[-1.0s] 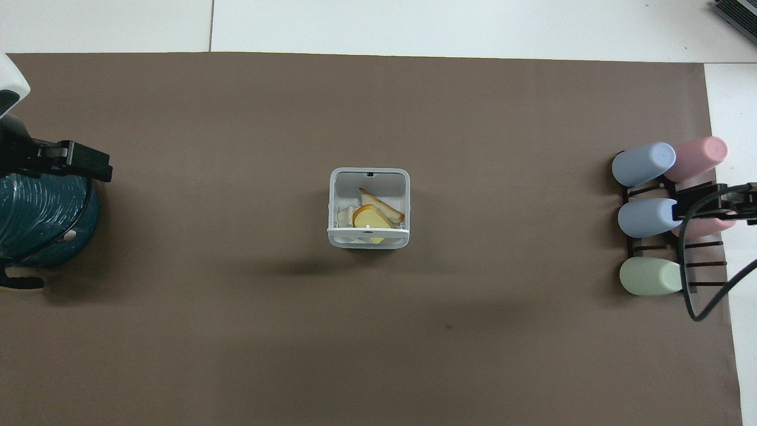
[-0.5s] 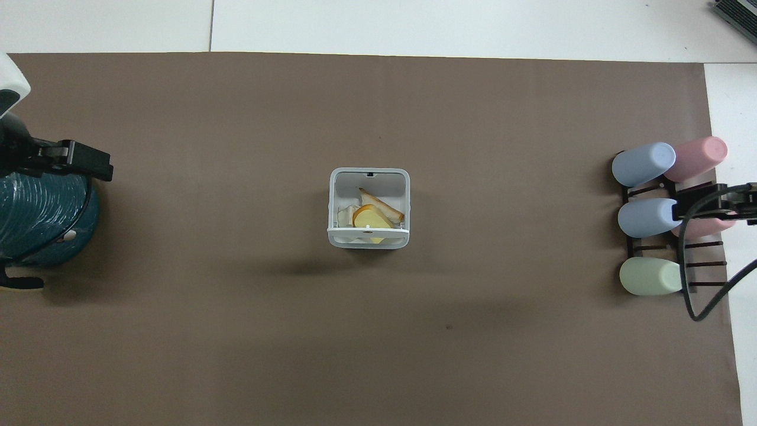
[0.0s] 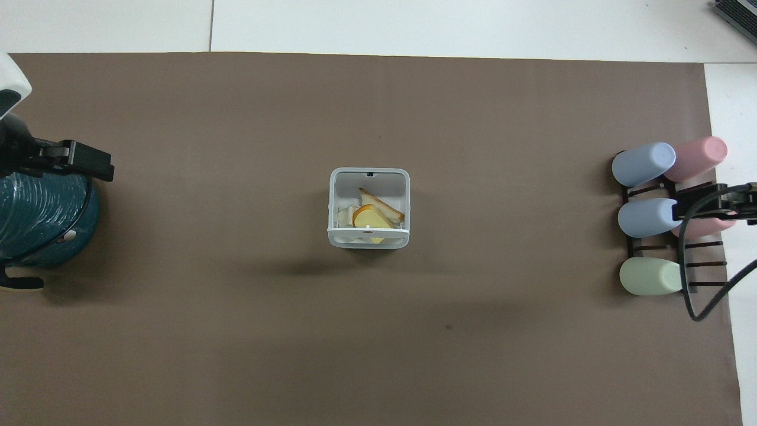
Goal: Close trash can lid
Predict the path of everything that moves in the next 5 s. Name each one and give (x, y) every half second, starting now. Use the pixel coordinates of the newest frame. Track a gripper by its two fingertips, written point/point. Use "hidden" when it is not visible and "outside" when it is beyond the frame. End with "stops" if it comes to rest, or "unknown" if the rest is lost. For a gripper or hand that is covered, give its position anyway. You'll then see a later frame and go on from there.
white trash can lid: (369, 235) (369, 235) (369, 235) (369, 235) (369, 233) (369, 223) (369, 210) stops
robot's left gripper: (106, 172)/(39, 169) (116, 173)/(50, 169) (214, 207)/(166, 210) (303, 244)/(303, 244) (350, 254)/(349, 254) (360, 214)/(359, 214) (352, 183)/(352, 183) stops

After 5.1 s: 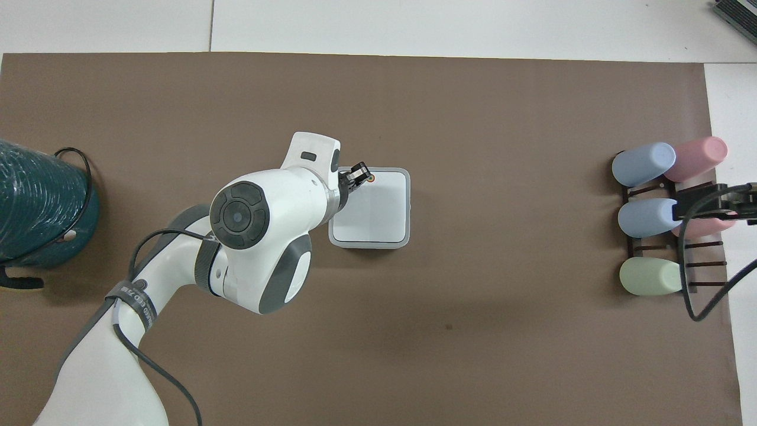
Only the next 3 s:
robot's left gripper: (355, 181)/(354, 181) (357, 182)/(356, 182) (352, 183)/(351, 184) (246, 165)/(245, 165) (114, 187)/(106, 189) (106, 197)/(51, 202) (104, 200)/(34, 200)

